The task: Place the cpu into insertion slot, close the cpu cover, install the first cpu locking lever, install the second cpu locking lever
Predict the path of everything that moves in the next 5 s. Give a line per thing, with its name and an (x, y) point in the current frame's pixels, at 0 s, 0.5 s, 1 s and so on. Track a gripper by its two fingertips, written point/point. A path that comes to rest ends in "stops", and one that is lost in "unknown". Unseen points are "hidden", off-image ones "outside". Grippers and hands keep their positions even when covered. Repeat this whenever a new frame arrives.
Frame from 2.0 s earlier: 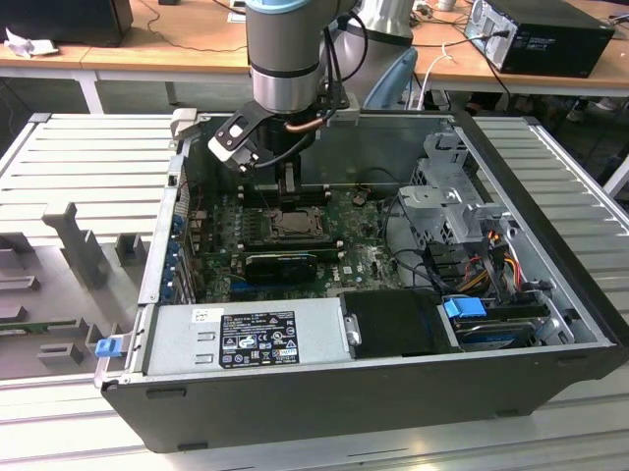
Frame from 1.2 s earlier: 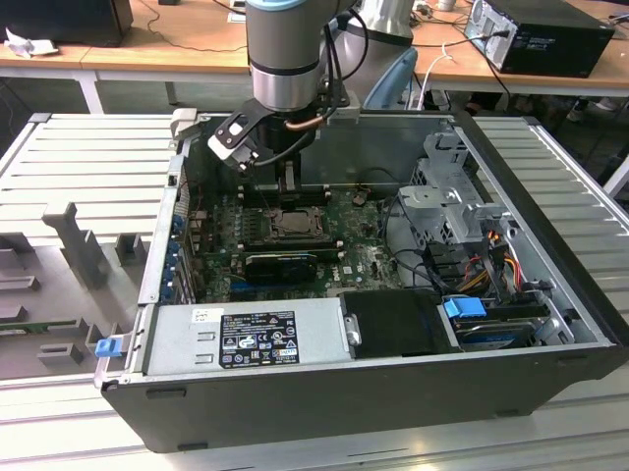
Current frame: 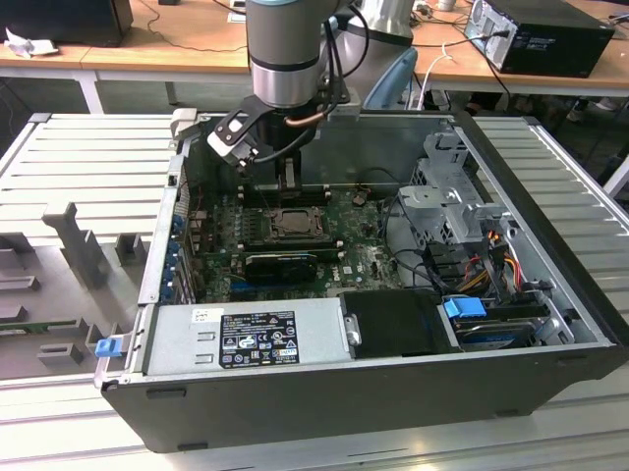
gripper: (288, 208)/(288, 207) (288, 207)/(288, 206) (288, 206)/(288, 206) (288, 205)/(288, 205) (288, 203)/(288, 203) (288, 201)/(288, 201) (288, 196)/(288, 196) stops

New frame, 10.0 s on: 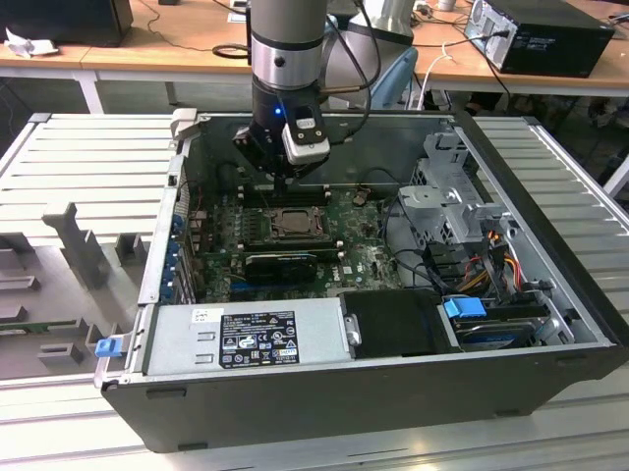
gripper: (281, 196)/(280, 196) (280, 196)/(280, 196) (279, 197)/(279, 197) (280, 197)/(280, 197) (279, 197)/(279, 197) (277, 197)/(277, 197) (275, 197)/(275, 197) (267, 198)/(267, 198) (254, 199)/(254, 199) (249, 198)/(249, 198) (246, 194)/(245, 194)

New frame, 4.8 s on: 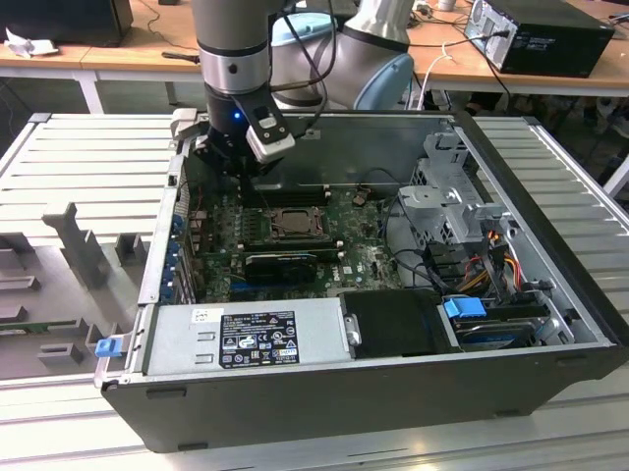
metal CPU locking lever: (263, 197) (264, 197) (265, 197) (265, 196) (266, 196) (266, 195) (268, 195) (271, 196) (278, 197) (284, 198) (291, 199)
gripper: (247, 196)/(246, 196) (245, 190)/(245, 190) (245, 187)/(245, 187) (248, 187)/(248, 187) (252, 187)/(252, 187) (256, 187)/(255, 187) (257, 187)/(257, 187) (261, 187)/(261, 187) (264, 187)/(264, 187) stops

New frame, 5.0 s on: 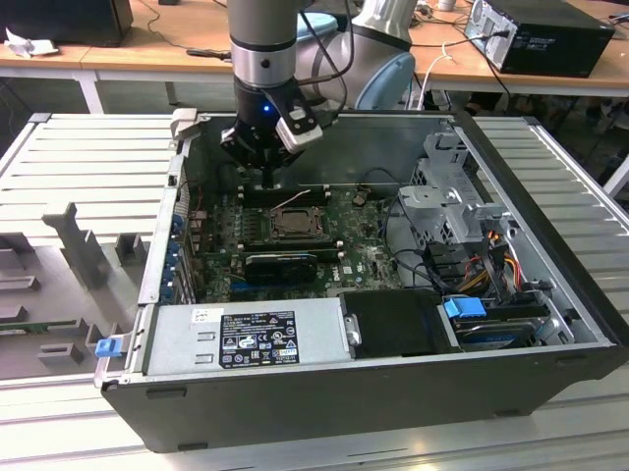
gripper: (268, 187)/(268, 187) (270, 188)/(270, 188) (272, 188)/(271, 188) (272, 184)/(271, 184) (274, 184)/(274, 184) (279, 189)/(278, 189) (283, 191)/(283, 191) (286, 192)/(286, 192) (290, 193)/(290, 193) (293, 194)/(293, 194) (298, 196)/(297, 196)

